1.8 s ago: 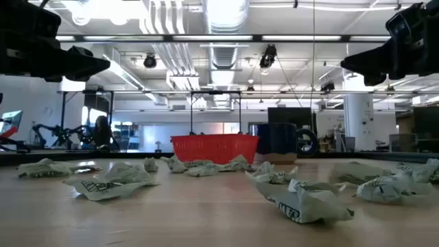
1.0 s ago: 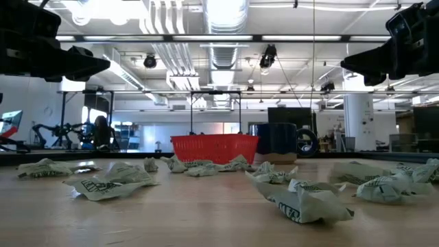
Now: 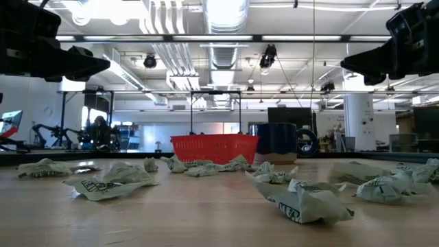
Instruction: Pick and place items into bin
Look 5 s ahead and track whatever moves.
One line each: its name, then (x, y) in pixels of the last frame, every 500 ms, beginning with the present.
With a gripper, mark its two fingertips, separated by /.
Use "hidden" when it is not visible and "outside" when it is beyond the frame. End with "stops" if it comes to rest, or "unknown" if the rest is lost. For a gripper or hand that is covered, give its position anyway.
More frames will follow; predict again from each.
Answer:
small crumpled paper scrap: (84, 168) (84, 168) (84, 168) (84, 168) (84, 168) (84, 168) (84, 168) (86, 167) (142, 119) (200, 104) hidden
robot's left gripper: (107, 75)/(97, 74) (107, 75)/(97, 74) (110, 56)/(101, 53) (112, 52)/(104, 45) (112, 103)/(103, 101) (116, 126)/(106, 127) (98, 154)/(85, 157) (90, 169)/(84, 170) (127, 128)/(126, 128) (197, 102)/(197, 102) (213, 118)/(214, 121)
robot's right gripper: (344, 63)/(341, 65) (343, 55)/(340, 58) (346, 42)/(343, 47) (340, 64)/(338, 69) (333, 71)/(330, 75) (322, 37)/(317, 41) (301, 40)/(293, 47) (288, 50)/(280, 57) (289, 55)/(281, 61) (292, 53)/(284, 61) (298, 56)/(289, 65)

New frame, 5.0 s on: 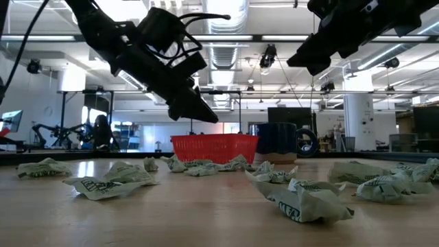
crumpled printed paper: (353, 167) (353, 167) (353, 167) (337, 167) (323, 167) (283, 119) (239, 106) hidden hidden hidden hidden
small crumpled paper wad: (150, 165) (150, 165) (150, 165) (150, 165) (150, 165) (150, 165) (150, 165) (150, 165) (150, 165) (152, 165) (155, 156)
robot's left gripper: (213, 118)/(214, 121) (204, 102)/(205, 106) (198, 86)/(197, 88) (197, 91)/(197, 93) (197, 91)/(197, 93) (194, 95)/(194, 97) (179, 105)/(176, 108) (153, 101)/(146, 102) (147, 131)/(139, 135) (154, 165)/(146, 172) (152, 162)/(152, 162)
robot's right gripper: (298, 56)/(289, 65) (328, 118)/(318, 123) (360, 161)/(350, 163) (352, 173)/(344, 172) (334, 168)/(332, 167) (285, 120)/(285, 120) (244, 98)/(244, 98) (219, 122)/(220, 121) (226, 114)/(227, 110) (250, 98)/(249, 96) (272, 91)/(270, 91)

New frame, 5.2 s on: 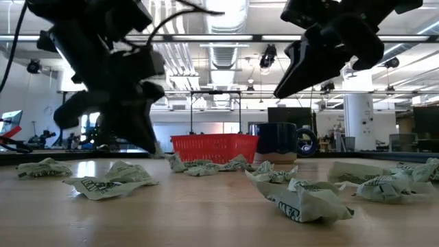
small crumpled paper wad: (156, 150) (194, 100) hidden hidden hidden hidden hidden hidden hidden hidden hidden
crumpled printed paper: (264, 169) (264, 169) (264, 169) (264, 169) (264, 169) (264, 169) (261, 160) (255, 145) hidden hidden hidden
robot's left gripper: (156, 148)/(156, 149) (190, 99)/(190, 99) (203, 117)/(204, 118) (205, 110)/(205, 116) (185, 96)/(183, 101) (182, 59)/(178, 61) (173, 55)/(169, 55) (143, 78)/(135, 78) (128, 78)/(116, 77) (117, 89)/(105, 89) (109, 94)/(94, 92)
robot's right gripper: (279, 97)/(277, 96) (281, 99)/(279, 99) (282, 101)/(280, 101) (266, 119)/(259, 120) (264, 145)/(253, 142) (273, 172)/(264, 166) (269, 169)/(269, 169) (236, 108)/(236, 108) (230, 106)/(230, 106) (229, 112)/(229, 112) (226, 113)/(227, 110)

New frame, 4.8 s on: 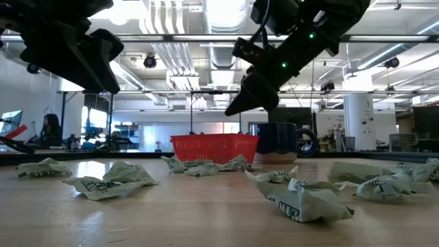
crumpled printed paper: (43, 168) (43, 168) (42, 168) (43, 168) (75, 140) (146, 101) (190, 92) (200, 110) hidden hidden hidden
robot's left gripper: (117, 89)/(104, 89) (56, 129)/(38, 128) (67, 156)/(48, 159) (58, 170)/(45, 174) (66, 159)/(65, 159) (173, 84)/(173, 84) (196, 94)/(196, 95) (203, 97)/(203, 97) stops
robot's right gripper: (226, 113)/(227, 112) (225, 112)/(224, 110) (225, 111)/(224, 110) (225, 111)/(224, 110) (229, 116)/(228, 115) (241, 125)/(240, 125) (272, 138)/(269, 137) (299, 128)/(295, 127) (308, 139)/(304, 138) (347, 158)/(341, 158) (353, 168)/(346, 166)

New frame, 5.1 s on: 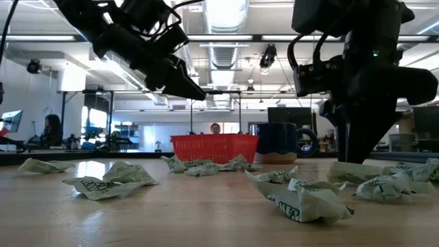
folded paper scrap: (47, 166) (47, 166) (47, 166) (47, 166) (47, 166) (47, 166) (50, 165) (77, 153) (155, 108) hidden hidden
robot's left gripper: (202, 96)/(202, 100) (200, 100)/(199, 103) (173, 107)/(168, 108) (126, 128)/(114, 128) (107, 139)/(92, 138) (61, 153)/(45, 154) (60, 165)/(44, 169) (70, 156)/(69, 156) (162, 106)/(162, 106) (196, 111)/(196, 112) (202, 122)/(201, 128)
robot's right gripper: (351, 169)/(345, 167) (321, 158)/(321, 158) (255, 106)/(255, 106) (233, 111)/(233, 111) (231, 115)/(232, 113) (228, 116)/(229, 114) (227, 115)/(228, 114) (250, 118)/(250, 117) (335, 127)/(331, 128) (366, 132)/(362, 133) (401, 138)/(396, 138)

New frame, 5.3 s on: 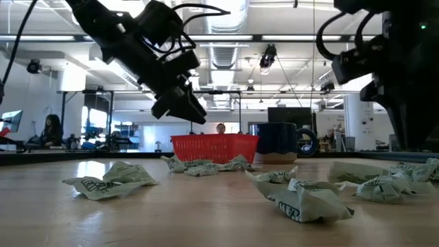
crumpled printed paper: (426, 170) (423, 171) (409, 163) (339, 120) (255, 81) (240, 103) hidden hidden hidden hidden hidden
robot's left gripper: (202, 115)/(202, 122) (203, 109)/(203, 115) (204, 104)/(204, 110) (175, 99)/(174, 101) (149, 102)/(138, 100) (159, 120)/(145, 123) (173, 146)/(164, 155) (173, 147)/(164, 157) (174, 148)/(166, 157) (175, 161)/(167, 171) (162, 165)/(161, 165)
robot's right gripper: (416, 150)/(410, 149) (423, 168)/(413, 166) (415, 170)/(414, 170) (316, 115)/(316, 115) (249, 82)/(249, 82) (231, 109)/(231, 109) (224, 112)/(224, 112) (221, 111)/(224, 109) (220, 108)/(222, 106) (225, 101)/(226, 100) (244, 104)/(244, 103)

